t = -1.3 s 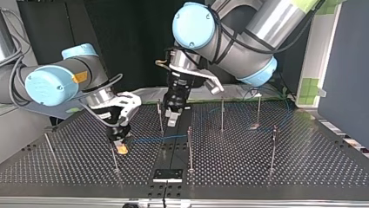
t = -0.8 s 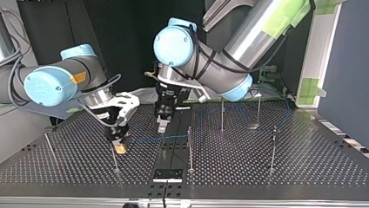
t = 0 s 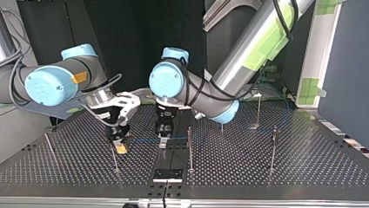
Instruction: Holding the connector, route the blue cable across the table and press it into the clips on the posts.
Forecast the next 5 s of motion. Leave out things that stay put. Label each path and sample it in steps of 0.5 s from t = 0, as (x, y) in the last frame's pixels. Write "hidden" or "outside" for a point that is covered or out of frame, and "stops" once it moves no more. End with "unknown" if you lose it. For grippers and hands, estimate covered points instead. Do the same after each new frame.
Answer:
blue cable with connector: (231, 118) (231, 117) (231, 116) (232, 115) (232, 113) (231, 112) (230, 111) (230, 109) stops
robot's left gripper: (162, 142) (158, 154) (162, 146) (166, 131) (170, 121) (169, 110) (174, 99) (173, 104) (170, 103) (169, 108) (169, 104)
robot's right gripper: (126, 144) (125, 144) (126, 144) (132, 136) (136, 122) (138, 114) (138, 105) (140, 99) (141, 98) (140, 100) (139, 101)

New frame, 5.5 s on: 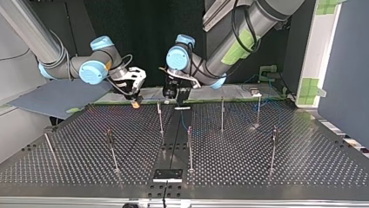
blue cable with connector: (228, 109) (227, 110) (221, 112) (218, 113) (218, 113) (217, 112) (215, 111) (211, 112) stops
robot's left gripper: (167, 103) (169, 108) (173, 119) (169, 124) (172, 119) (171, 111) (160, 97) (144, 92) (142, 92) (139, 102) (139, 107)
robot's right gripper: (139, 101) (136, 103) (128, 109) (124, 110) (124, 110) (125, 110) (124, 109) (115, 113) (115, 108) stops

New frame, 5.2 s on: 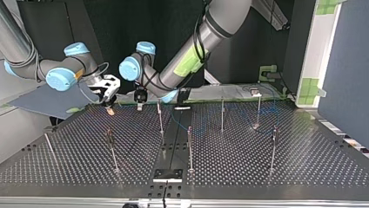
blue cable with connector: (210, 112) (209, 113) (208, 113) (204, 116) (197, 120) (189, 120) (184, 117) (181, 117) (180, 118) (178, 118) (177, 118)
robot's left gripper: (140, 106) (134, 111) (136, 114) (135, 115) (127, 123) (126, 123) (125, 127) (126, 136) (135, 144) (135, 144) (138, 139)
robot's right gripper: (115, 108) (115, 108) (112, 110) (107, 116) (95, 127) (88, 131) (86, 135) (87, 136) (87, 139) (80, 143) (80, 143)

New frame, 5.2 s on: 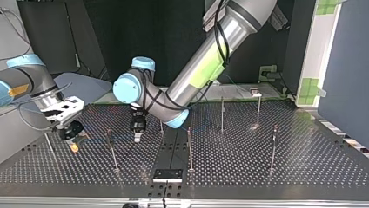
robot's left gripper: (137, 136) (127, 127) (133, 125) (141, 126) (132, 115) (140, 109) (147, 99) (153, 89) (158, 79) (165, 70) (173, 61)
robot's right gripper: (81, 143) (83, 142) (84, 142) (86, 142) (88, 142) (89, 142) (90, 141) (91, 141) stops

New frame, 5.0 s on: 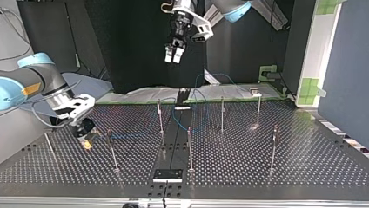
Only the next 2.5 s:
robot's left gripper: (173, 61) (181, 51) (190, 42) stops

